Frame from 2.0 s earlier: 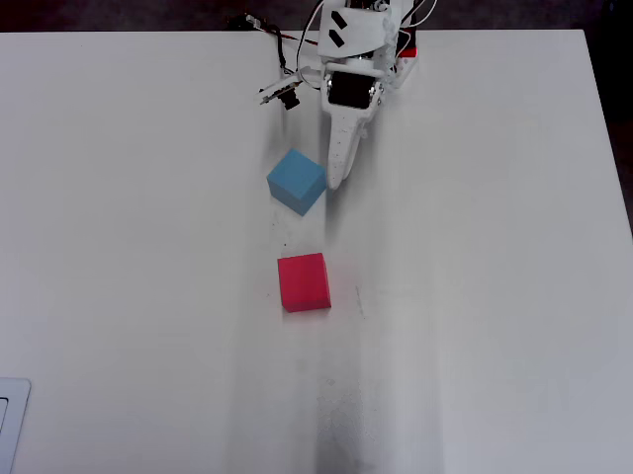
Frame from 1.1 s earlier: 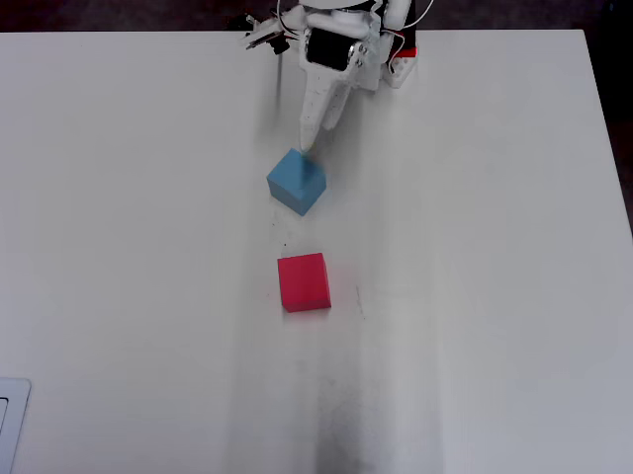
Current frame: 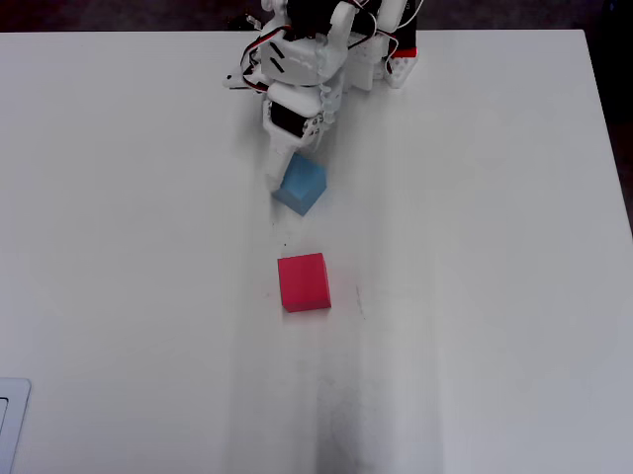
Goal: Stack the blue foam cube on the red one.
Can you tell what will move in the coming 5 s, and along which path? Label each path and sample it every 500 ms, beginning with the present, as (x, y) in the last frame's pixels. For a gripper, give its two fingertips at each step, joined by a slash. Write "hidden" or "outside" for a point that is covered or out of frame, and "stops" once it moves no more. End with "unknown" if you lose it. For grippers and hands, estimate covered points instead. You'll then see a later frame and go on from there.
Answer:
blue foam cube: (297, 182) (296, 183) (286, 181) (274, 179) (281, 212) (288, 244) (291, 261) stops
gripper: (303, 167)/(279, 185) (299, 177)/(287, 186) (291, 173)/(282, 180) (276, 166)/(266, 171) (284, 203)/(274, 211) (291, 241)/(282, 250) (297, 249)/(289, 258) (296, 250)/(284, 263) (294, 231)/(273, 250) (282, 170)/(272, 173) (275, 173)/(274, 173)

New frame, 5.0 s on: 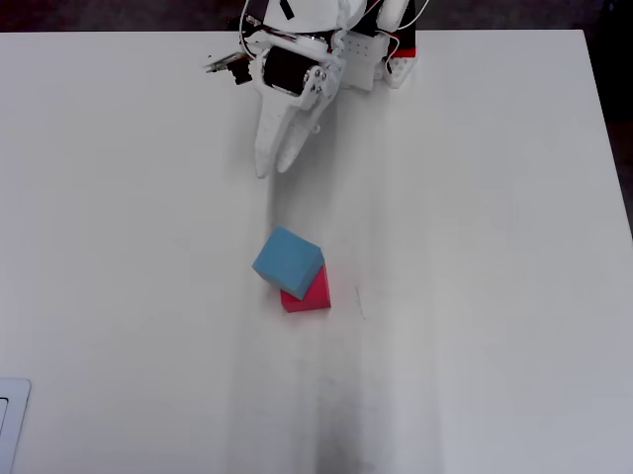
gripper: (280, 177)/(279, 177) (305, 175)/(304, 175) (307, 168)/(307, 168) stops

